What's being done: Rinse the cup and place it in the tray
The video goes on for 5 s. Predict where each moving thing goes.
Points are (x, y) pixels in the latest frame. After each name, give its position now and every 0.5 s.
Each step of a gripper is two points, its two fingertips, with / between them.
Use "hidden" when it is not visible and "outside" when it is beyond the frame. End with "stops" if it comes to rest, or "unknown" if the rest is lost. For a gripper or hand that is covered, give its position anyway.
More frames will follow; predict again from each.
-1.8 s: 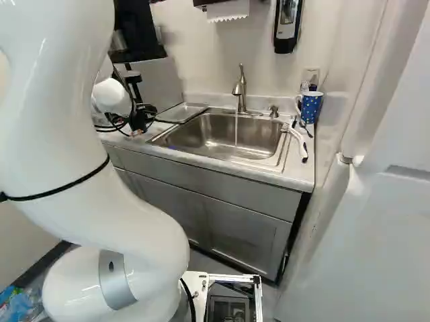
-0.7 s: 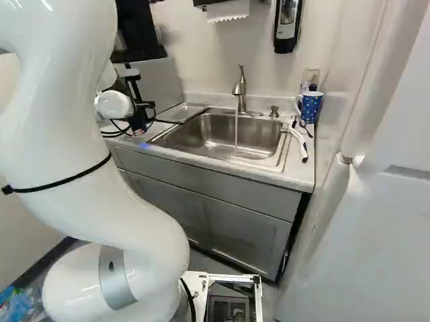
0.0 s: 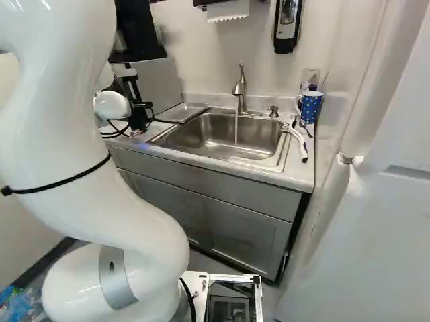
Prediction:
black cup: (138, 118) (138, 118) (138, 118) (138, 118) (139, 115) (139, 112) (145, 105) (153, 95) (163, 92) (173, 91) (183, 90)
robot gripper: (126, 108)/(151, 109) (126, 111)/(152, 111) (127, 113)/(152, 113) (130, 113)/(147, 114) (131, 110)/(148, 111) (131, 107)/(149, 107) (137, 101)/(154, 101) (145, 92)/(162, 92) (155, 90)/(172, 90) (166, 89)/(183, 89) (176, 88)/(193, 88)

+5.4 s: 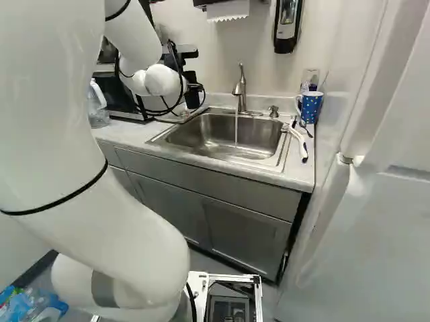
black cup: (191, 90) (201, 95) (206, 103) (211, 111) (216, 119) (222, 120) (228, 120) (234, 120) (239, 119) stops
robot gripper: (183, 88)/(201, 88) (193, 93)/(210, 93) (200, 101)/(216, 101) (204, 109)/(221, 109) (209, 117)/(226, 117) (215, 117)/(232, 118) (221, 117)/(238, 118) (227, 117)/(244, 119) (231, 117)/(248, 118) stops

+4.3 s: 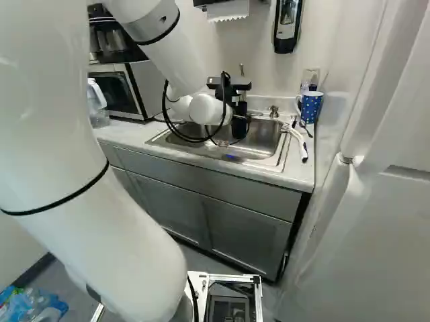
black cup: (239, 119) (239, 119) (239, 119) (239, 119) (239, 119) (239, 119) (239, 119) (239, 119) (239, 119) (238, 119) (229, 119)
robot gripper: (231, 117)/(248, 118) (231, 117)/(248, 118) (231, 117)/(248, 118) (231, 117)/(248, 118) (231, 117)/(248, 118) (231, 117)/(248, 118) (231, 117)/(248, 118) (231, 117)/(248, 118) (231, 117)/(248, 118) (231, 117)/(247, 118) (222, 117)/(239, 118)

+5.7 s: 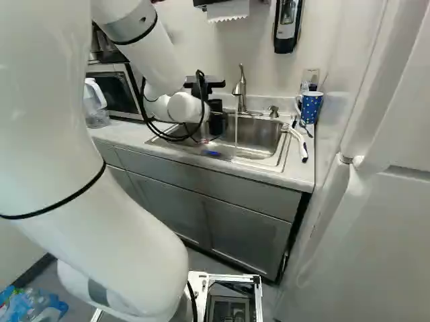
black cup: (215, 117) (211, 108) (207, 102) (206, 96) (206, 91) (206, 86) (205, 85) stops
robot gripper: (208, 115)/(225, 115) (204, 106)/(221, 107) (200, 99)/(217, 100) (200, 93)/(216, 93) (199, 88)/(216, 88) (198, 83)/(215, 83) (199, 81)/(215, 85) (200, 79)/(214, 88) (201, 77)/(212, 90) (203, 75)/(210, 91) (205, 74)/(207, 91)

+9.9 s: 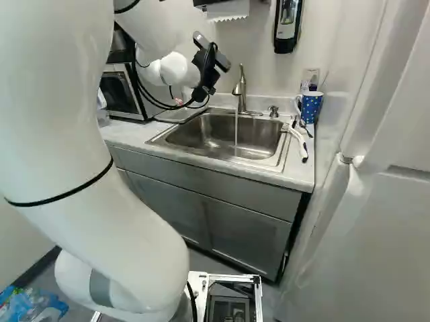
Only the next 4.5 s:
black cup: (205, 84) (205, 85) (206, 85) (205, 85) (201, 85) (193, 85) (186, 86) (181, 89) (182, 95) (183, 101)
robot gripper: (201, 77)/(213, 90) (200, 79)/(214, 87) (199, 81)/(216, 85) (198, 82)/(215, 83) (194, 82)/(211, 82) (186, 82)/(203, 82) (179, 84)/(196, 84) (175, 87)/(191, 87) (175, 93)/(191, 93) (176, 99)/(192, 99)

